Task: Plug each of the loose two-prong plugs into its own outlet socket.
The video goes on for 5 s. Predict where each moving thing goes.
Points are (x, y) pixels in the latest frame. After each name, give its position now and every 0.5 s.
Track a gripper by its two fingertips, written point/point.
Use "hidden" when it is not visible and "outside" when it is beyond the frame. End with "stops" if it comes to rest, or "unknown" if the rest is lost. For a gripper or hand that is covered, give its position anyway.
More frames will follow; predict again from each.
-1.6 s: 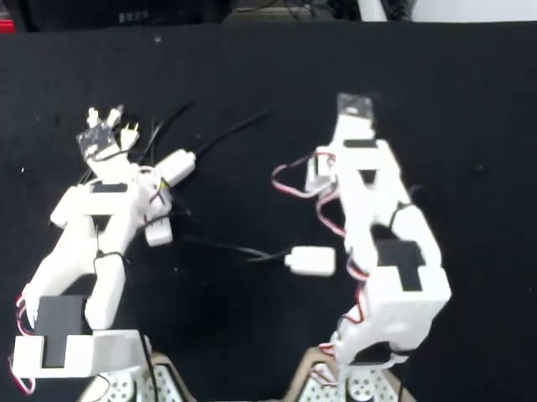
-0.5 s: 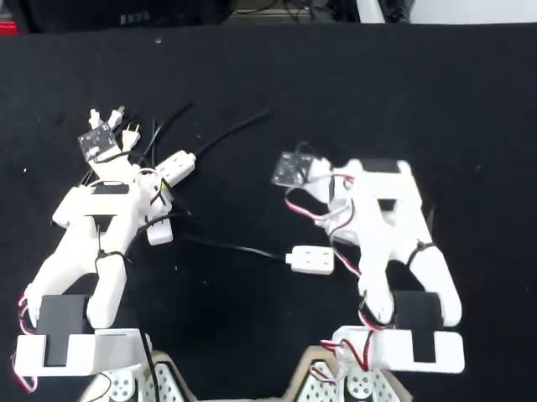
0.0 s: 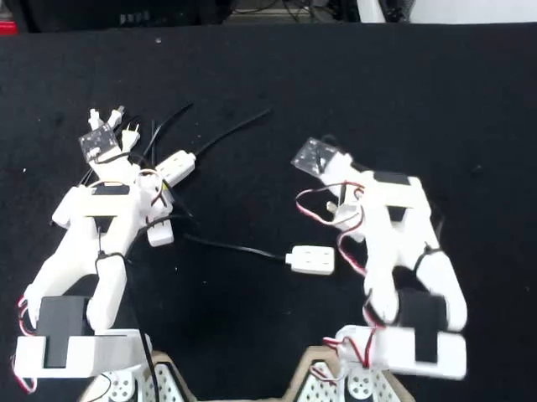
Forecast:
white outlet socket with black cord: (158, 219) (161, 221) (162, 226) (157, 236) (154, 240) (147, 250) (146, 250) (145, 250) (145, 250) hidden hidden
white two-prong plug with black cord: (341, 212) hidden hidden hidden hidden hidden hidden hidden (218, 234) (211, 237) hidden
left gripper: (152, 192)/(166, 186) (157, 196)/(171, 192) (157, 200)/(170, 198) (133, 205)/(147, 203) (115, 197)/(145, 189) (119, 234)/(154, 213) (114, 218)/(146, 196) (123, 204)/(148, 186) (176, 202)/(188, 200) (185, 208)/(194, 203) (191, 215)/(200, 212)
right gripper: (339, 219)/(348, 208) (276, 233)/(286, 223) (229, 244)/(239, 234) (245, 240)/(255, 229) (242, 241)/(252, 231) (247, 240)/(257, 229) (246, 238)/(256, 228) (240, 238)/(250, 228) (216, 243)/(226, 232) (209, 247)/(219, 235) (209, 251)/(219, 239)

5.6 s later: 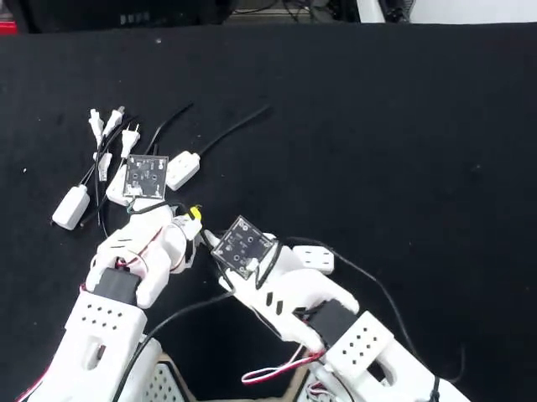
white two-prong plug with black cord: (219, 244) (221, 244) (225, 241) (230, 238) (285, 212) hidden hidden hidden hidden (331, 255) (335, 253)
left gripper: (189, 212)/(198, 207) (189, 210)/(198, 205) (181, 212)/(193, 209) (174, 215)/(187, 212) (148, 208)/(161, 206) stops
right gripper: (217, 252)/(227, 240) (218, 251)/(228, 240) (221, 248)/(232, 236) (224, 244)/(235, 233) (279, 218)/(293, 210) (317, 225)/(332, 221) (323, 242)/(337, 240) (324, 245)/(338, 243) (323, 250)/(338, 250) (324, 255)/(339, 256) (328, 253)/(343, 253)

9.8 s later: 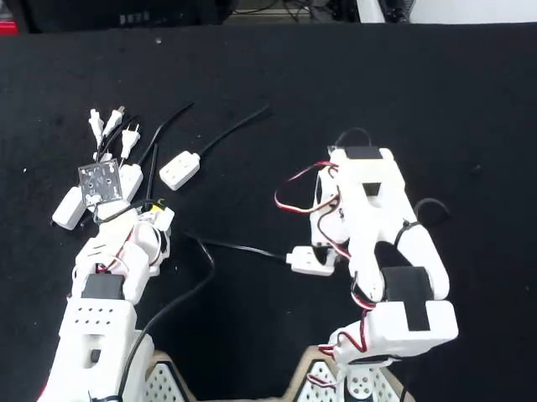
white outlet socket with black cord: (308, 260) (308, 263) (308, 265) (308, 265) (310, 258) (418, 159) (456, 155) (453, 158) (449, 161) (446, 163) hidden
white two-prong plug with black cord: (332, 255) (332, 255) (331, 255) hidden hidden hidden hidden hidden hidden (429, 185) (429, 185)
left gripper: (147, 208)/(159, 205) (147, 208)/(159, 205) (147, 208)/(159, 205) (120, 207)/(132, 203) stops
right gripper: (325, 253)/(340, 255) (324, 253)/(340, 254) (322, 256)/(338, 251) (321, 264)/(331, 250) (322, 259)/(331, 245) (424, 176)/(438, 177) (450, 177)/(464, 181) (453, 166)/(472, 172) (456, 155)/(479, 163) (460, 144)/(487, 154) (453, 97)/(482, 105)

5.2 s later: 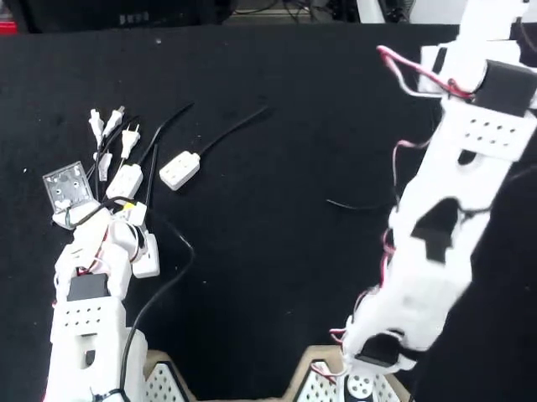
white outlet socket with black cord: (145, 250) (145, 250) (145, 250) (145, 250) (135, 236) (129, 221) (166, 243) (199, 262) (217, 266) (235, 270) (252, 273)
left gripper: (120, 207)/(132, 203) (122, 208)/(134, 205) (126, 217)/(145, 213) (125, 239)/(159, 230) (123, 228)/(154, 221) (132, 205)/(147, 205) (171, 231)/(184, 235) (204, 253)/(216, 258) (218, 251)/(229, 256) (232, 250)/(241, 254) (245, 246)/(254, 249)
right gripper: (450, 78)/(480, 85) (348, 160)/(372, 159) (301, 212)/(323, 206) (297, 226)/(319, 219) (297, 228)/(319, 220) (301, 227)/(323, 220) (322, 223)/(344, 220) (340, 219)/(362, 220) (351, 218)/(372, 221) (362, 216)/(383, 221) (371, 215)/(392, 222)

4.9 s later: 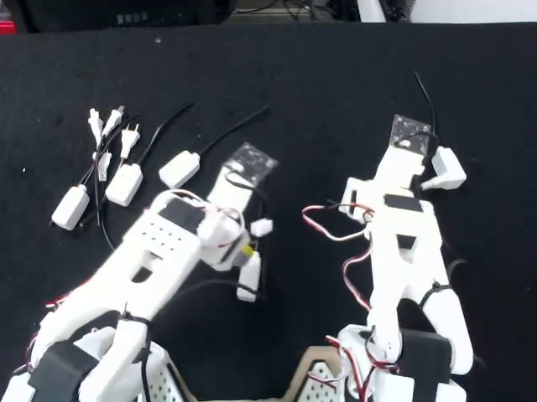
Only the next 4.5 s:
white outlet socket with black cord: (250, 273) (261, 275) (271, 276) stops
left gripper: (243, 249)/(252, 252) (254, 237)/(264, 239) (265, 224)/(276, 225) (262, 213)/(275, 212) (205, 226)/(232, 227) (145, 247)/(185, 251) (186, 253)/(202, 260) (192, 258)/(203, 263) (198, 257)/(208, 261) (203, 256)/(212, 260)
right gripper: (370, 215)/(391, 222) (376, 216)/(397, 224) (382, 218)/(403, 225) stops

